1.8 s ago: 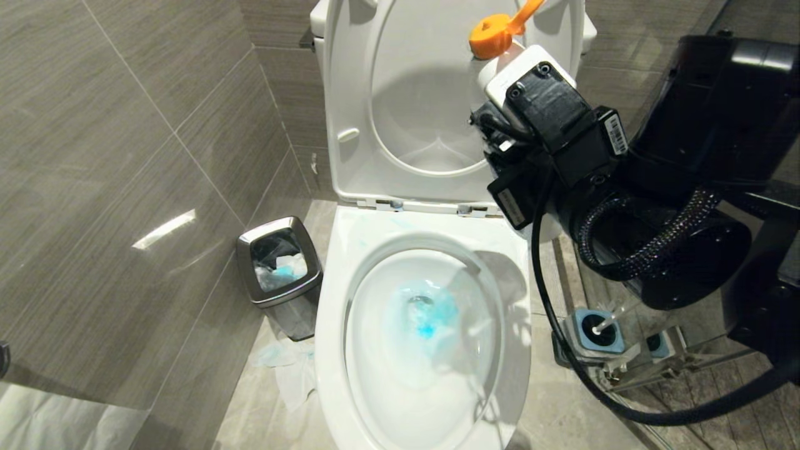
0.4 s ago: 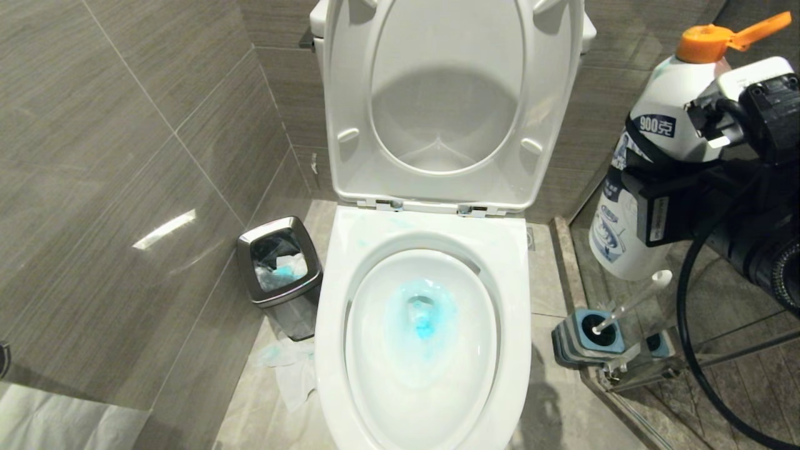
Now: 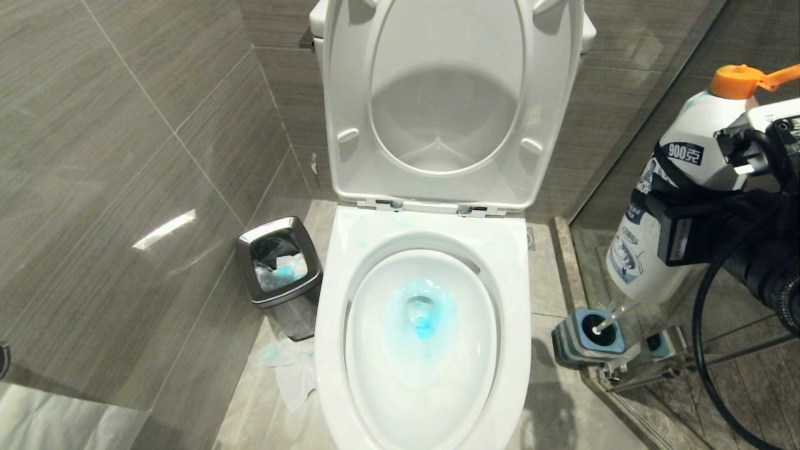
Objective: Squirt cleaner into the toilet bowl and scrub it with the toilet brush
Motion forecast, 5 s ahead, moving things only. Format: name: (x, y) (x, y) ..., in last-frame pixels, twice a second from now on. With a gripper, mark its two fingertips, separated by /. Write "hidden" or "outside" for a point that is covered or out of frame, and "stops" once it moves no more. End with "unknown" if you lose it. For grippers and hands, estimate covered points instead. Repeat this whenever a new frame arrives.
white cleaner bottle with orange cap: (682, 188) (679, 209) (665, 231) (643, 232) (626, 220) (597, 226) (579, 227) (576, 222) (579, 217) stops
toilet brush with dark bristles and white handle: (619, 314) (619, 314) (619, 314) (619, 314) (619, 314) (621, 311) (632, 300) (649, 288) (664, 280) (677, 275) (681, 274)
robot's right gripper: (652, 194)/(699, 186) (665, 206)/(710, 204) (646, 233)/(684, 234) (625, 235)/(660, 232) (612, 211)/(643, 208) (582, 224)/(609, 222) (561, 229)/(585, 227) (553, 221)/(577, 219) (556, 219)/(580, 216) (554, 207)/(577, 204) (544, 197)/(566, 195)

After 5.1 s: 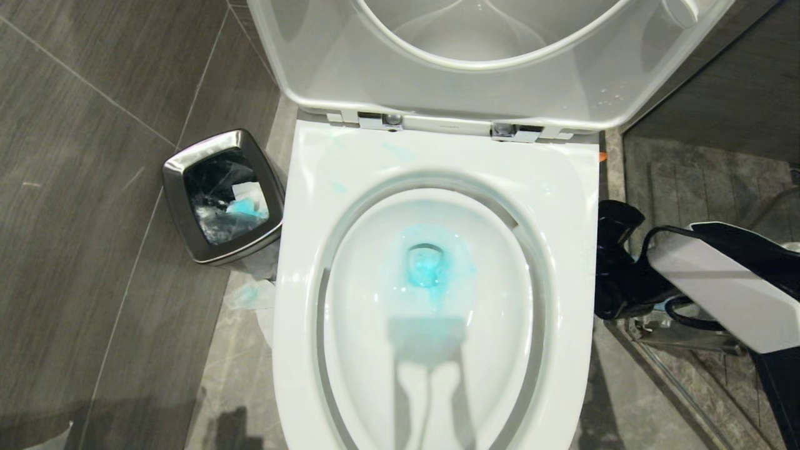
toilet brush with dark bristles and white handle: (681, 274) (699, 270) stops
robot's right gripper: (541, 195)/(563, 193) (530, 198)/(551, 196) (531, 195)/(552, 193) (535, 198)/(556, 196) (539, 194)/(560, 191) (540, 187)/(561, 185) (534, 188)/(566, 185) (531, 188)/(573, 184) (539, 190)/(587, 184) (554, 198)/(609, 191) (601, 202)/(669, 194)

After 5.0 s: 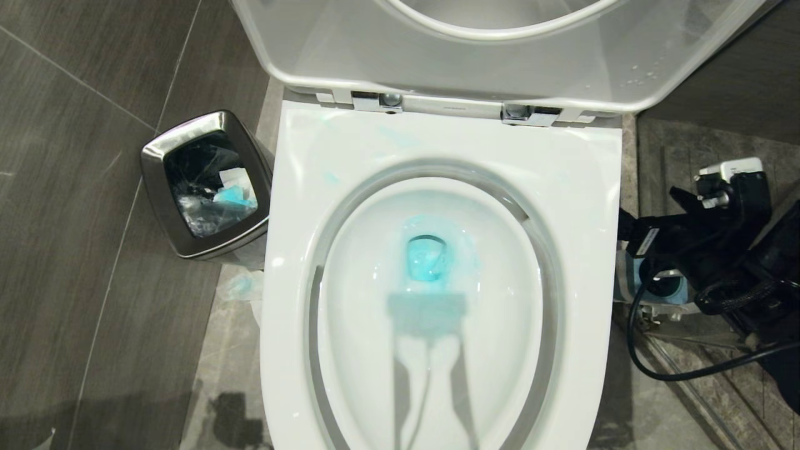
robot's right gripper: (601, 202)/(669, 194) (693, 184)/(733, 180) outside outside outside outside outside outside outside outside outside

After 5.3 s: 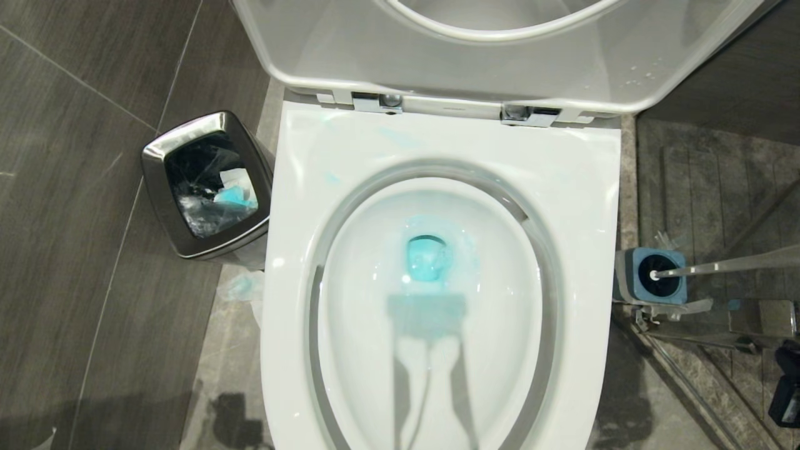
robot's right gripper: (785, 359)/(787, 359) (769, 360)/(771, 360) (772, 355)/(774, 355) (770, 354)/(772, 354) (741, 353)/(797, 358) (717, 345)/(794, 350) (696, 309)/(776, 314) (684, 283)/(762, 287) (674, 267)/(751, 271) (667, 251)/(741, 254) (667, 234)/(742, 235)

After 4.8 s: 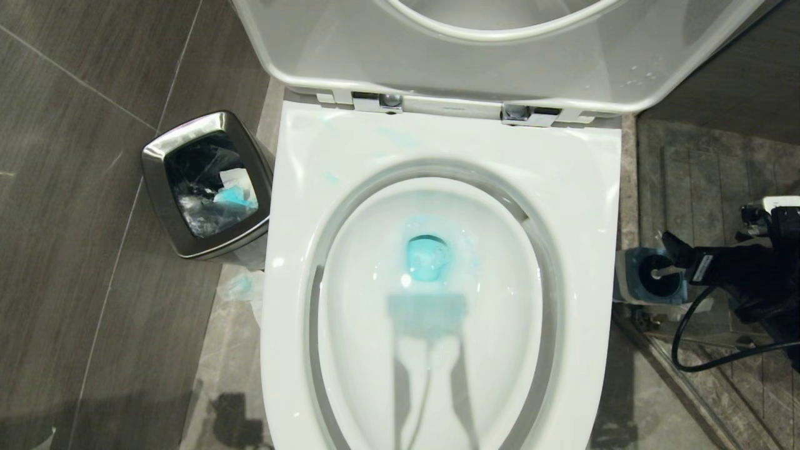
toilet brush with dark bristles and white handle: (704, 257) (703, 254) (704, 261) (702, 251) (698, 243) (698, 240) (711, 233) (726, 230) (745, 242) (764, 240) (780, 222)
robot's right gripper: (666, 240)/(739, 241) (668, 232)/(744, 232) (668, 245)/(744, 245) (689, 240)/(728, 240) (706, 240)/(712, 240) (706, 231)/(713, 230) (725, 215)/(733, 215) (759, 210)/(767, 210) outside outside outside

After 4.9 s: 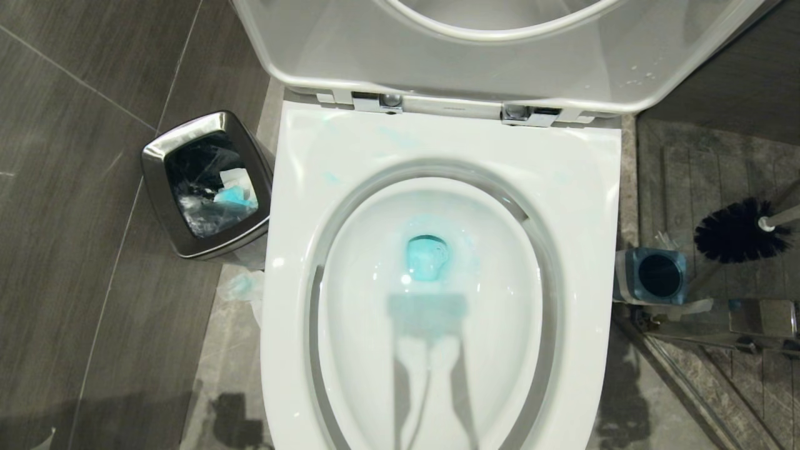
toilet brush with dark bristles and white handle: (776, 221) (789, 222) (795, 188) (786, 199) (779, 203) (772, 207) (769, 202) (769, 194) (767, 193) (764, 202) (759, 210)

